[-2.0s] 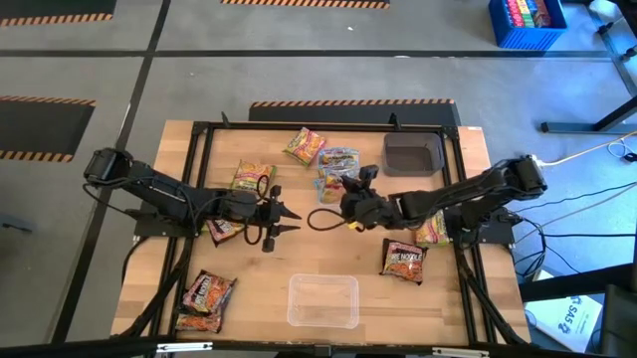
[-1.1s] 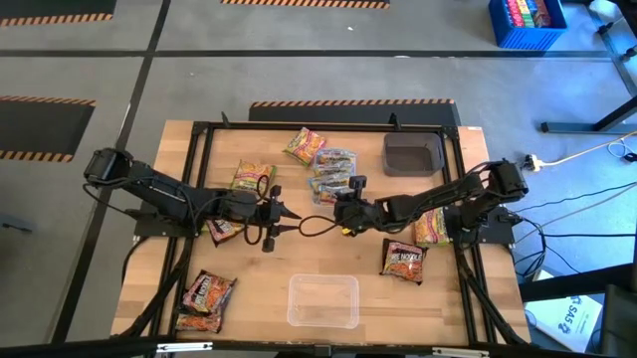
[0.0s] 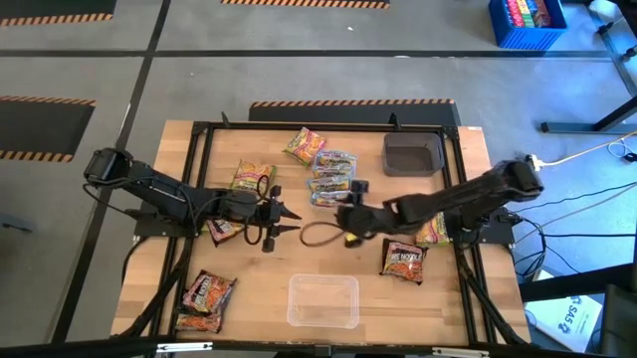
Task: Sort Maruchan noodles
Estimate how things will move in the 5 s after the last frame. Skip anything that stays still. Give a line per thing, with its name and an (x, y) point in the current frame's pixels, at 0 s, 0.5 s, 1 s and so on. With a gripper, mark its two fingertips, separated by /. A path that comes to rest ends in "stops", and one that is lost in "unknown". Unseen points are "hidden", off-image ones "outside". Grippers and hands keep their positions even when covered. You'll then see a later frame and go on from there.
clear plastic container: (323, 300) (323, 300) (323, 300) (327, 299) (335, 295) (336, 290) (337, 290) (335, 278) (332, 266) (332, 260) (332, 259)
robot's left gripper: (302, 220)/(301, 228) (304, 230)/(302, 238) (267, 300)/(264, 306) (289, 303)/(286, 310) (309, 259)/(309, 267) (297, 255)/(296, 263) (293, 311)/(288, 318) (310, 282)/(308, 290) (314, 248)/(314, 256) (306, 240)/(306, 248) (313, 239)/(312, 247)
robot's right gripper: (335, 214)/(337, 203) (375, 248)/(377, 236) (362, 254)/(364, 243) (351, 259)/(353, 249) (354, 266)/(355, 255) (355, 267)/(356, 256) (353, 267)/(355, 256) (356, 272)/(357, 261) (352, 261)/(354, 251) (365, 256)/(368, 245) (390, 253)/(395, 240)

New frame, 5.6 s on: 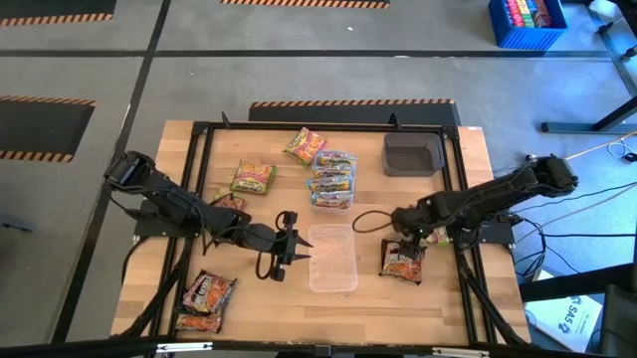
black and orange noodle packet: (403, 262) (396, 267) (394, 267) (391, 266) (392, 263) (389, 259) (385, 258) (382, 257) (378, 257) (374, 258) (371, 259)
robot's right gripper: (402, 249)/(410, 231) (392, 257)/(398, 242) (388, 258)/(394, 246) (386, 253)/(387, 253) (388, 250)/(388, 250) (388, 253)/(388, 252) (388, 242)/(389, 238) (387, 253)/(399, 238) (384, 263)/(395, 250) (379, 261)/(386, 252) (379, 258)/(381, 254)

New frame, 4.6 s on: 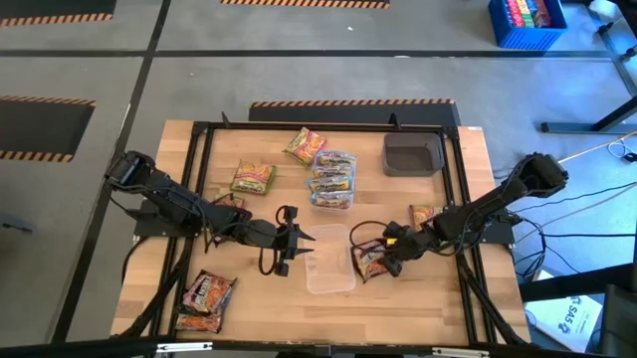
robot's left gripper: (316, 241)/(315, 249) (316, 240)/(315, 249) (316, 240)/(315, 249) (316, 240)/(315, 249) (316, 240)/(315, 249) (316, 240)/(315, 249) (339, 246)/(338, 255) (367, 250)/(367, 258) (368, 255)/(368, 262) (367, 255)/(367, 263) (363, 260)/(362, 268)
robot's right gripper: (379, 260)/(384, 252) (379, 257)/(381, 254) (380, 254)/(380, 254) (382, 255)/(382, 255) (376, 251)/(376, 251) (378, 246)/(378, 246) (386, 232)/(391, 225) (388, 235)/(394, 224) (387, 234)/(393, 224) (386, 237)/(392, 227) (384, 244)/(392, 230)

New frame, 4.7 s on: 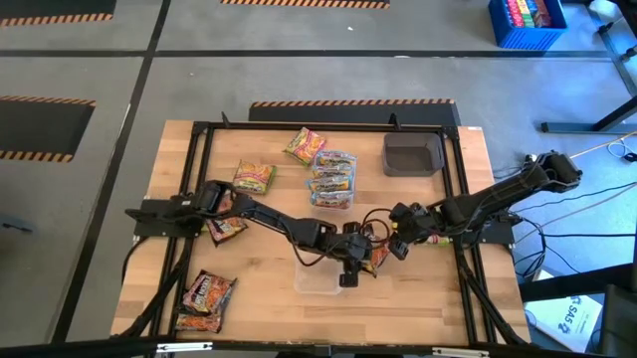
black and orange noodle packet: (370, 253) (369, 252) (368, 252) (363, 254) (365, 257) (367, 267) (358, 262) (332, 242) (325, 235) stops
robot's left gripper: (367, 257)/(367, 265) (360, 257)/(359, 265) (359, 256)/(359, 263) (360, 252)/(359, 260) (361, 253)/(360, 261) (349, 244)/(348, 253) (322, 244)/(320, 253) (319, 229)/(317, 242) (316, 227)/(315, 244) (318, 223)/(318, 240) (319, 223)/(319, 234)
robot's right gripper: (386, 240)/(392, 230) (380, 245)/(388, 231) (375, 247)/(382, 238) (366, 253)/(370, 244) (367, 252)/(368, 248) (377, 264)/(377, 262) (367, 253)/(366, 250) (345, 237)/(346, 232) (336, 233)/(338, 228) stops

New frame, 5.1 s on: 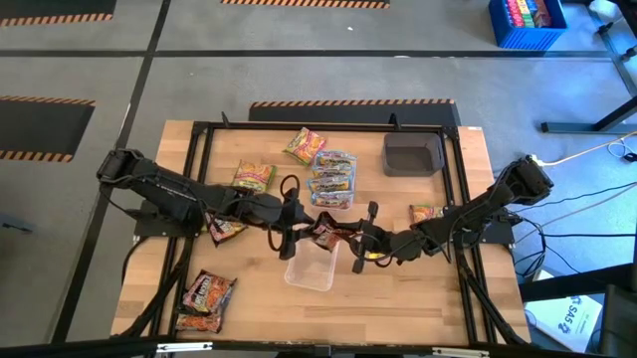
clear plastic container: (313, 257) (313, 257) (313, 257) (312, 254) (313, 250) (320, 248) (327, 246) stops
black and orange noodle packet: (322, 232) (322, 229) (319, 231) (315, 228) (315, 227) (322, 226) (329, 224) (333, 224) stops
robot's left gripper: (319, 224)/(319, 233) (314, 222)/(314, 229) (310, 224)/(308, 231) (311, 225)/(309, 232) (311, 222)/(310, 228) (323, 220)/(322, 227) (333, 221)/(333, 228) (334, 218)/(333, 230) (309, 211)/(309, 224) (255, 198)/(258, 210) (245, 198)/(251, 209)
robot's right gripper: (332, 232)/(333, 227) (338, 242)/(341, 228) (359, 254)/(362, 238) (361, 251)/(365, 236) (359, 253)/(363, 238) (359, 261)/(361, 246) stops

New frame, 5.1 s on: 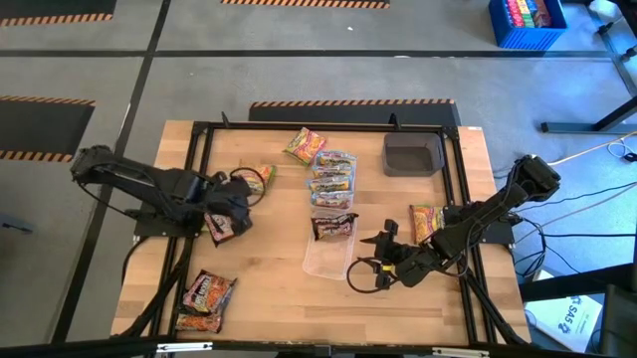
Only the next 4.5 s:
black and orange noodle packet: (225, 221) (225, 221) (225, 219) (224, 217) (223, 215) (220, 211) (216, 206) (223, 208) (247, 218) (275, 225)
robot's left gripper: (244, 199)/(251, 211) (251, 227)/(256, 240) (264, 232)/(266, 246) (241, 225)/(247, 238) (234, 217)/(240, 229) (227, 208)/(233, 219) (219, 208)/(222, 213) (227, 210)/(227, 210) (253, 223)/(253, 223) (271, 227)/(271, 227)

